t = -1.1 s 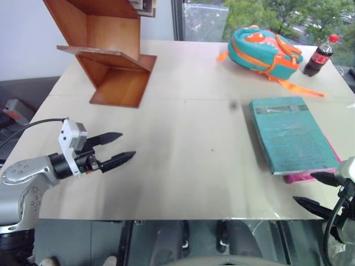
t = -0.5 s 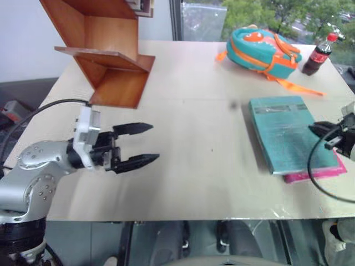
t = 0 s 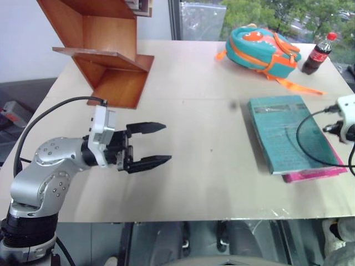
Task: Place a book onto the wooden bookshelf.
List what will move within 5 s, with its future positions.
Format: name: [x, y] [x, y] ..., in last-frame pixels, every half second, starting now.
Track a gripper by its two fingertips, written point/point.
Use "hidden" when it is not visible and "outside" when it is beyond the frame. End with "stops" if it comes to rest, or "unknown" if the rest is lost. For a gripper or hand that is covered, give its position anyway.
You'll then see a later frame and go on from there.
teal book: [290, 134] [258, 131] [236, 131] [235, 130] [235, 130] [235, 130] [235, 130] [216, 115] [162, 78] [109, 42] [90, 45]
pink book: [300, 141] [270, 143] [249, 142] stops
left gripper: [166, 126]/[172, 157] [165, 128]/[172, 158] [160, 128]/[168, 155] [158, 128]/[167, 148] [164, 129]/[173, 137] [194, 128]/[189, 133] [219, 125]/[216, 134] [200, 113]/[198, 118] [151, 76]/[149, 83] [101, 39]/[101, 47] [75, 35]/[77, 51]
right gripper: [322, 130]/[324, 132] [293, 136]/[294, 139] [268, 130]/[269, 133] [266, 125]/[264, 135] [275, 131]/[263, 154] [271, 137]/[253, 168] [272, 135]/[251, 164] [270, 129]/[248, 158] [261, 117]/[240, 147] [252, 105]/[232, 136] [249, 87]/[227, 121]

